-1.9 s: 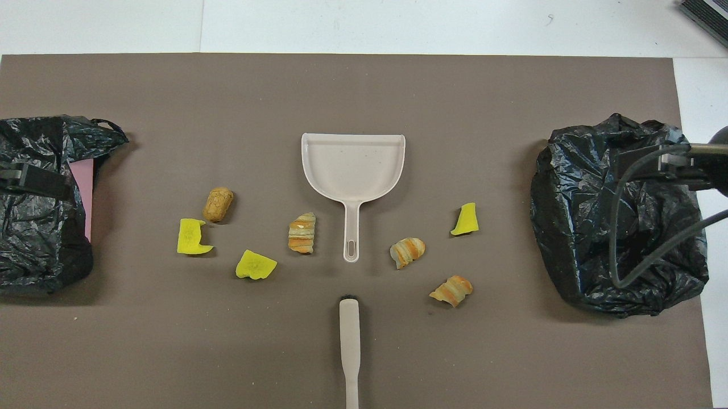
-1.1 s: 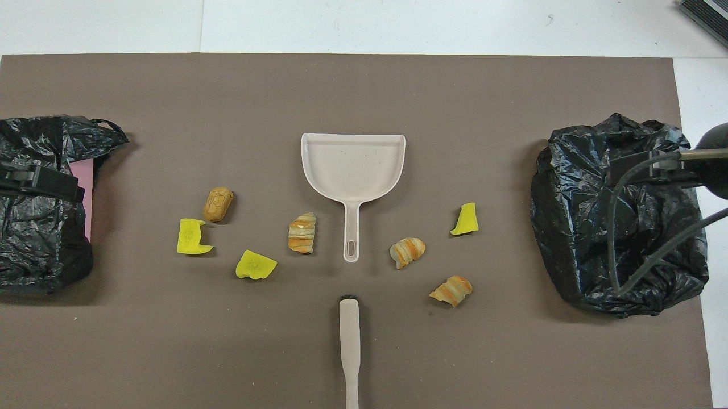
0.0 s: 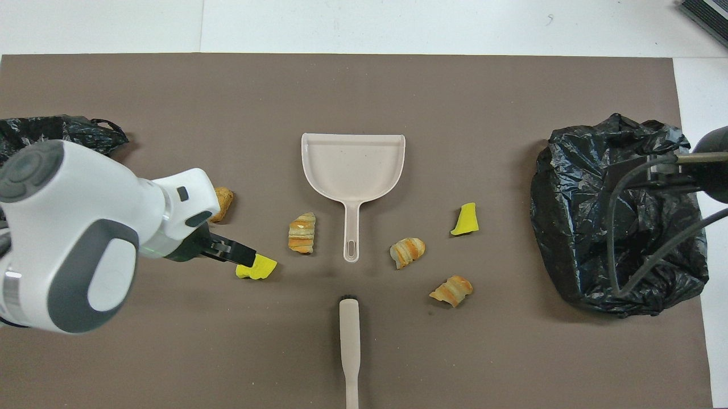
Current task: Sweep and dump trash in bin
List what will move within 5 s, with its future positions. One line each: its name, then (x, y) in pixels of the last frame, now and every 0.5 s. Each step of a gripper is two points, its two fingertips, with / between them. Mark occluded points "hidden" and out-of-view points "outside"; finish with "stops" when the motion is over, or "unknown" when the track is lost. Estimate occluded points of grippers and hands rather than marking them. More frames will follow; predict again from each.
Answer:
beige dustpan: (353, 180) (353, 180) (353, 180) (353, 180) (353, 180) (353, 180) (355, 178) (365, 168) (364, 154) (368, 152) (377, 170)
beige hand brush: (350, 364) (350, 364) (350, 364) (350, 364) (348, 363) (332, 353) (289, 315) (244, 288) (175, 270) (157, 266) (185, 255)
notched yellow-green sponge piece: hidden (193, 236) (193, 236) (193, 236) (193, 236) (193, 236) (193, 236) (193, 236) (193, 236) (193, 236) (216, 230)
robot's left gripper: (250, 259)/(208, 247) (324, 323)/(277, 310) (366, 371)/(321, 363) (370, 394)/(326, 387) (360, 392)/(336, 391) (342, 373)/(330, 375) (300, 332)/(288, 335) (258, 307)/(245, 310) (186, 280)/(174, 286) (169, 282)/(157, 286) (191, 270)/(179, 272)
robot's right gripper: (679, 184)/(611, 183) (600, 160)/(540, 155) (477, 160)/(426, 154) (399, 186)/(354, 182) (363, 207)/(321, 205) (369, 219)/(333, 218) (363, 222)/(342, 221) (371, 213)/(357, 212) (392, 190)/(378, 194) (423, 175)/(414, 187) (437, 172)/(434, 186)

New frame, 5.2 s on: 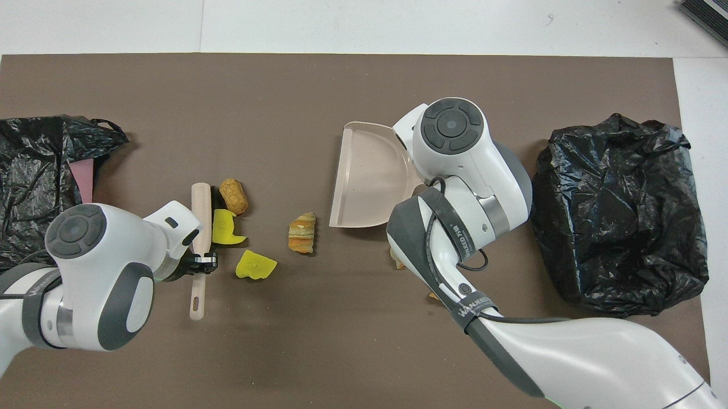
beige dustpan: (381, 178) (382, 182) (379, 195) (374, 206) (378, 201) (380, 199) stops
beige hand brush: (199, 250) (223, 250) (254, 251) (296, 249) (317, 245) (282, 251) (252, 290) (259, 301) (276, 258) (308, 237) (321, 230)
brown potato-shaped piece: (234, 195) (251, 194) (276, 190) (298, 179) (307, 170) (308, 172) (308, 172) (308, 171) (313, 169) (322, 165) (325, 163)
notched yellow-green sponge piece: (226, 227) (249, 227) (278, 227) (304, 226) hidden (287, 227) (268, 241) (267, 240) (289, 201) (322, 182) (349, 180)
yellow sponge chunk: (256, 266) (256, 266) (263, 268) (271, 273) hidden (268, 272) (268, 272) (269, 271) (287, 230) (318, 206) (336, 204)
striped croissant piece: (301, 233) (301, 233) (308, 232) (320, 231) hidden (322, 225) (322, 225) (322, 225) (322, 225) (332, 226) (355, 229)
robot's left gripper: (206, 267)/(194, 268) (227, 268)/(216, 269) (260, 268)/(249, 269) (302, 268)/(291, 269) (346, 258)/(334, 261) (288, 262)/(277, 268) (270, 295)/(260, 304) (277, 314)/(267, 322) (284, 265)/(274, 271) (318, 251)/(308, 255) (366, 263)/(355, 265)
robot's right gripper: (437, 173)/(435, 187) (436, 173)/(436, 187) (425, 186)/(426, 200) (424, 190)/(425, 204) (430, 186)/(431, 200) (433, 183)/(433, 197) stops

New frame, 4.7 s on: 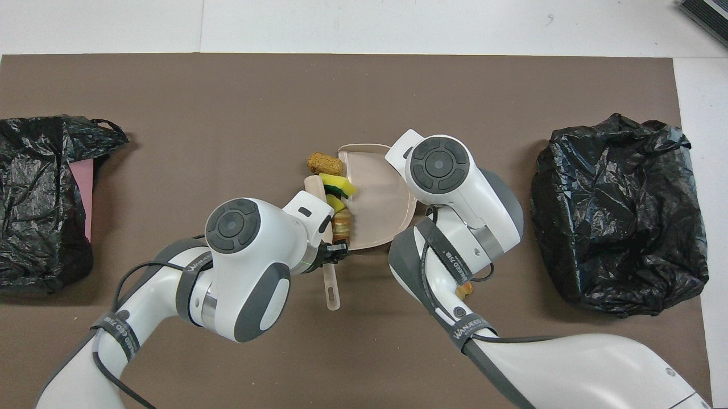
beige dustpan: (382, 197) (382, 197) (382, 197) (382, 197) (382, 197) (382, 194) (387, 177) (423, 148) (494, 139) (600, 156) (668, 185)
beige hand brush: (323, 240) (320, 226) (310, 212) (293, 206) (327, 225) (325, 223) (286, 208) (303, 245) (329, 291) (338, 313) (341, 320)
brown potato-shaped piece: (325, 164) (325, 162) (325, 161) (331, 163) (360, 176) (372, 185) (375, 168) (410, 141) (479, 132) (584, 150) (654, 180)
notched yellow-green sponge piece: (337, 185) (355, 177) (369, 172) (372, 173) (387, 181) (396, 187) (400, 172) (437, 147) (510, 141) (616, 162) (686, 195)
yellow sponge chunk: (333, 206) (337, 203) (339, 202) (338, 205) (351, 209) (359, 209) (362, 193) (393, 167) (459, 158) (560, 176) (627, 198)
striped croissant piece: (340, 227) (362, 230) (378, 233) (378, 233) (378, 233) (378, 230) (381, 214) (412, 190) (479, 186) (580, 206) (643, 230)
robot's left gripper: (334, 257)/(324, 260) (371, 261)/(360, 263) (310, 223)/(299, 226) (297, 222)/(286, 224) (343, 251)/(332, 250) (328, 239)/(317, 239) (292, 224)/(282, 227) (314, 262)/(303, 266) (343, 313)/(332, 316) (349, 330)/(337, 333) (351, 339)/(339, 340)
robot's right gripper: (435, 181)/(436, 195) (435, 182)/(436, 196) (435, 182)/(436, 196) (435, 181)/(436, 195) (435, 181)/(436, 195) (434, 180)/(435, 194) (441, 166)/(440, 180) (481, 141)/(479, 157) (550, 137)/(546, 153) (682, 167)/(677, 185) outside

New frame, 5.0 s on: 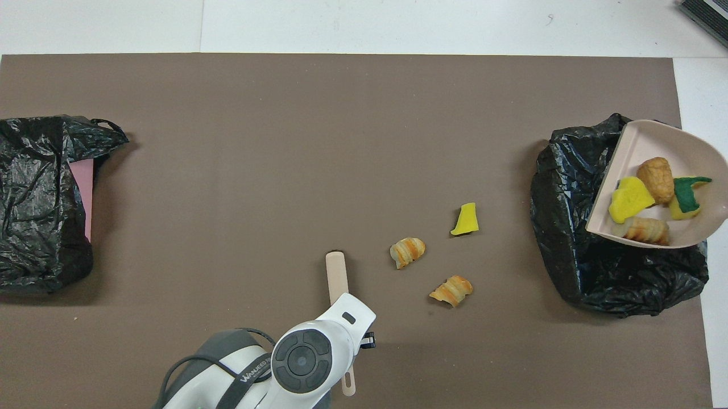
beige dustpan: (670, 186) (672, 200) (678, 203) (684, 200) (676, 201) (651, 189) (613, 157) (527, 134) (436, 112) (383, 126) (359, 139)
brown potato-shaped piece: (656, 181) (654, 188) (634, 182) (613, 176) (610, 177) (611, 175) hidden hidden (611, 175) stops
notched yellow-green sponge piece: (688, 197) (689, 207) (683, 200) (678, 189) (661, 186) hidden hidden hidden (634, 193) stops
yellow sponge chunk: (629, 199) (628, 205) (619, 205) (607, 211) (604, 224) hidden hidden hidden (605, 225) stops
striped croissant piece: (645, 231) (640, 236) (641, 234) (632, 225) (612, 199) (611, 202) hidden hidden (611, 203) stops
robot's left gripper: (351, 339)/(339, 340) (348, 302)/(306, 312) (292, 230)/(251, 245) (237, 185)/(194, 198) (222, 176)/(174, 187) (193, 167)/(142, 178) (145, 166)/(91, 174) (112, 169)/(54, 173) (93, 190)/(29, 193) (96, 191)/(32, 193) (94, 196)/(30, 199)
robot's right gripper: outside outside outside outside outside outside outside/(721, 172) (587, 160)/(569, 171) (455, 164)/(438, 167) (362, 180)/(347, 179) (351, 185)/(337, 184)

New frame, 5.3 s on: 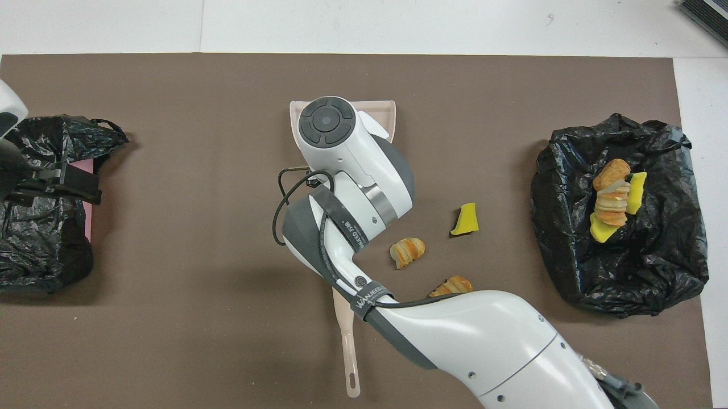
beige dustpan: (344, 148) (344, 149) (344, 151) (344, 151) (344, 151) (344, 151) (344, 151) (344, 151) (344, 151) (337, 151) (314, 148)
beige hand brush: (345, 320) (345, 320) (345, 320) (345, 320) (345, 320) (345, 320) (345, 319) (366, 317) (433, 314) (472, 309) (442, 315)
robot's left gripper: (93, 197)/(29, 199) (92, 198)/(27, 200) (89, 199)/(24, 202) (91, 199)/(26, 202) (113, 192)/(51, 193) (172, 174)/(116, 171) (275, 166)/(227, 166) (342, 176)/(298, 179) (365, 195)/(330, 198) (345, 192)/(332, 193) (283, 194)/(270, 188)
robot's right gripper: (353, 188)/(339, 188) (354, 188)/(340, 189) (362, 184)/(331, 185) (372, 197)/(325, 197) (373, 282)/(324, 288) (377, 343)/(333, 352) (367, 355)/(344, 360) (365, 356)/(352, 357) (437, 351)/(423, 348) (465, 350)/(454, 342) (425, 352)/(415, 343)

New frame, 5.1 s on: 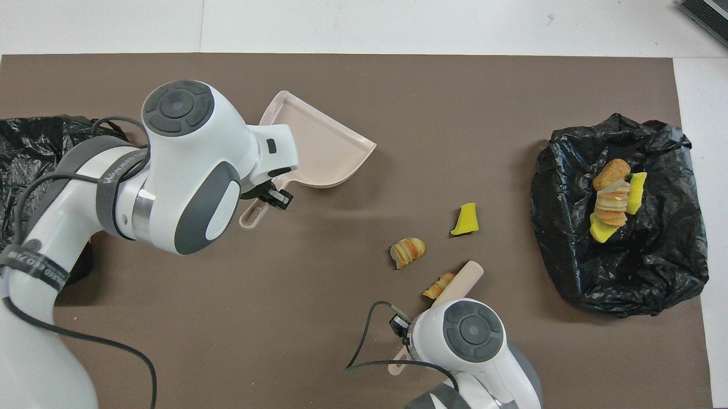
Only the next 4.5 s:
beige dustpan: (309, 148) (303, 214) (320, 253) (325, 251) (330, 245) (328, 238) (329, 234) (331, 233) (331, 232) (325, 224)
beige hand brush: (437, 316) (423, 259) (425, 241) (396, 246) (363, 257) (410, 214) (456, 184) (426, 207) (375, 238) (375, 242)
striped croissant piece: (407, 252) (394, 235) (390, 230) (362, 231) (319, 244) (315, 241) (315, 238) (317, 237) (316, 237) (313, 230)
striped croissant piece: (442, 287) (416, 239) (411, 228) (380, 228) (340, 237) (337, 232) (336, 228) (338, 227) (336, 227) (332, 219)
small yellow sponge wedge: (465, 220) (469, 210) (449, 193) (426, 187) (424, 186) (430, 182) (435, 178) (407, 193) (356, 226) (352, 227)
robot's left gripper: (273, 200)/(260, 193) (245, 250)/(238, 237) (258, 282)/(253, 268) (267, 277)/(262, 263) (274, 271)/(269, 257) (272, 267)/(267, 253) (276, 267)/(269, 254) (278, 268)/(272, 256) (278, 269)/(272, 256) (276, 262)/(269, 250)
robot's right gripper: (417, 348)/(408, 339) (409, 294)/(399, 288) (428, 277)/(417, 276) (403, 282)/(392, 283) (371, 297)/(359, 298) (420, 238)/(408, 240) (477, 210)/(466, 212) (446, 231)/(435, 234) (392, 269)/(381, 274) (399, 273)/(388, 277)

